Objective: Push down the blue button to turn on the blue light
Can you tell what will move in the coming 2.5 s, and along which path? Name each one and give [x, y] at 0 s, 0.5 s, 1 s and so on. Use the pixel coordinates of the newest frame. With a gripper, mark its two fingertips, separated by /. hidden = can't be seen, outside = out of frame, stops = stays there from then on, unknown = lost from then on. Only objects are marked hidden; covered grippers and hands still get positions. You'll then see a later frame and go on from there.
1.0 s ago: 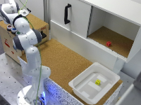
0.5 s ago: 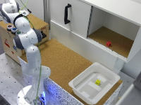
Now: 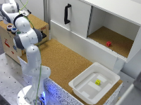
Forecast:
gripper: [15, 24]/[15, 24] [14, 25]/[14, 25] [14, 25]/[14, 25] [15, 22]/[15, 22] [15, 20]/[14, 21] [19, 19]/[11, 21]

